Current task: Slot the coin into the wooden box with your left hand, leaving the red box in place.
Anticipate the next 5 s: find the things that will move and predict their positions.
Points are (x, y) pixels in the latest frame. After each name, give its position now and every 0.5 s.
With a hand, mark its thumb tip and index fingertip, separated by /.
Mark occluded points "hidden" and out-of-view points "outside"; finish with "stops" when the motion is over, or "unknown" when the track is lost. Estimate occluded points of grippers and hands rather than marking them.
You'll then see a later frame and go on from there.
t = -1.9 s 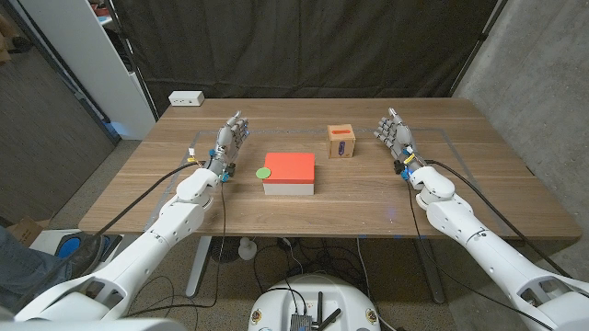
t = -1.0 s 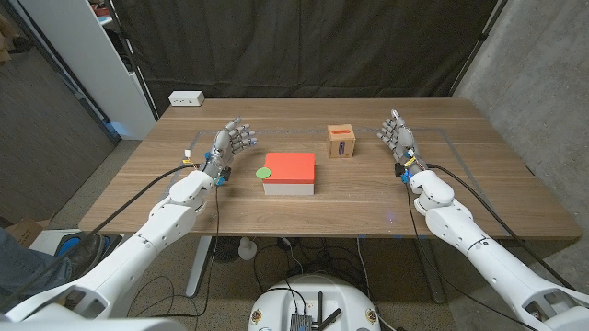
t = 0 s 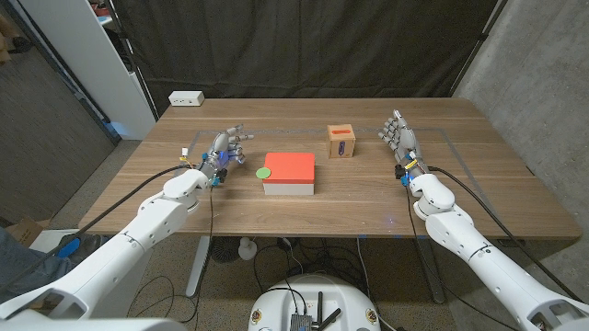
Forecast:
left robot hand: (242, 126)/(253, 136) (244, 135)/(250, 139) (246, 143)/(249, 144) (244, 149)/(247, 151) (241, 156)/(243, 159) (241, 164)/(242, 168) (244, 172)/(246, 176) (248, 172)/(250, 177) (251, 172)/(253, 178) (254, 172)/(257, 178) (255, 172)/(259, 178)
right robot hand: (396, 110)/(388, 119) (394, 112)/(388, 121) (393, 115)/(387, 123) (393, 116)/(387, 124) (396, 117)/(390, 125) (403, 118)/(397, 126) (407, 119)/(399, 128) (409, 122)/(401, 130) (411, 124)/(402, 132) stops

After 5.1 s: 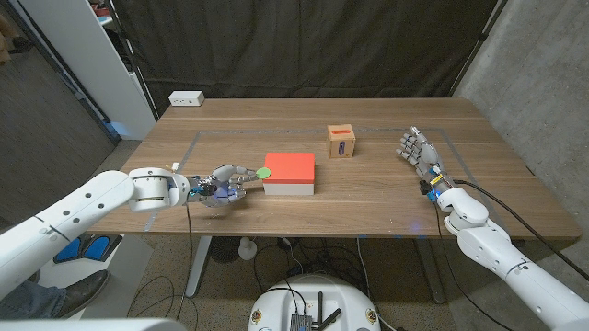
green coin: (263, 173) (263, 173) (263, 173) (264, 173) (265, 174) (266, 173) (267, 172) (265, 166) (263, 158) (263, 148) (263, 141)
left robot hand: (256, 172)/(260, 177) (256, 173)/(260, 177) (257, 173)/(261, 177) (258, 173)/(262, 177) (261, 174)/(263, 177) (262, 174)/(264, 176) (263, 174)/(264, 176) (261, 168)/(262, 170) (260, 160)/(260, 162) (260, 150)/(260, 152) (260, 143)/(260, 144)
right robot hand: (413, 127)/(405, 134) (414, 127)/(405, 135) (415, 128)/(406, 136) (416, 129)/(407, 136) (418, 130)/(409, 138) (419, 131)/(410, 139) (421, 131)/(411, 140) (422, 131)/(413, 139) (423, 130)/(414, 138) stops

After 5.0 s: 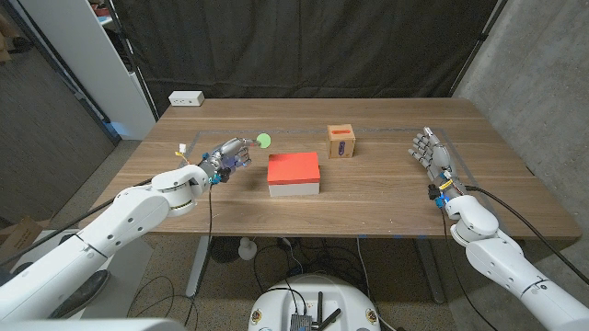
green coin: (263, 141) (269, 133) (280, 125) (292, 119) (303, 113) (316, 109) (326, 109) (331, 110) hidden hidden hidden
left robot hand: (260, 143)/(260, 144) (266, 134)/(264, 137) (277, 126)/(275, 129) (288, 118)/(287, 121) (300, 111)/(299, 114) (313, 108)/(311, 109) (325, 108)/(322, 108) (332, 110)/(329, 108) (335, 113)/(333, 110) (338, 117)/(337, 114) (339, 120)/(339, 118)
right robot hand: (426, 128)/(417, 135) (428, 129)/(419, 136) (433, 131)/(423, 139) (437, 134)/(427, 141) (441, 136)/(431, 142) (444, 137)/(433, 144) (447, 139)/(435, 146) stops

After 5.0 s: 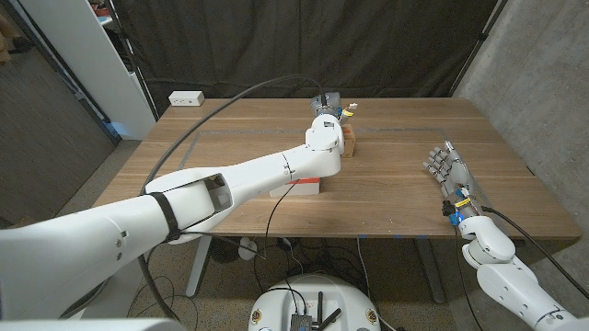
left robot hand: (339, 120)/(339, 118) (340, 124)/(340, 121) (340, 126)/(340, 123) (341, 127)/(341, 124) (340, 127)/(340, 124) (339, 129)/(339, 126) stops

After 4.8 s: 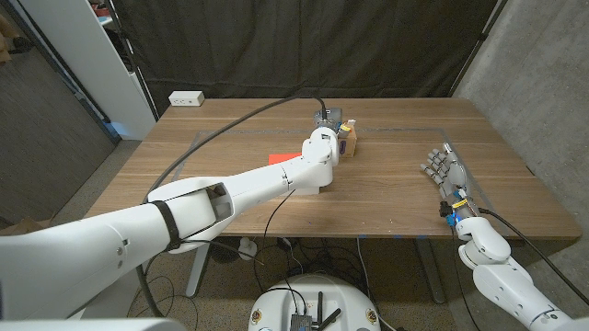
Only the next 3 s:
left robot hand: (341, 133)/(341, 128) (340, 130)/(338, 125) (338, 126)/(335, 120) (335, 118)/(328, 111) (321, 116)/(313, 108) (300, 122)/(292, 111) (291, 125)/(280, 113)
right robot hand: (445, 143)/(433, 150) (446, 142)/(434, 149) (446, 141)/(435, 148) (446, 139)/(435, 146) (438, 136)/(427, 142) (424, 133)/(413, 138) (413, 131)/(403, 136)

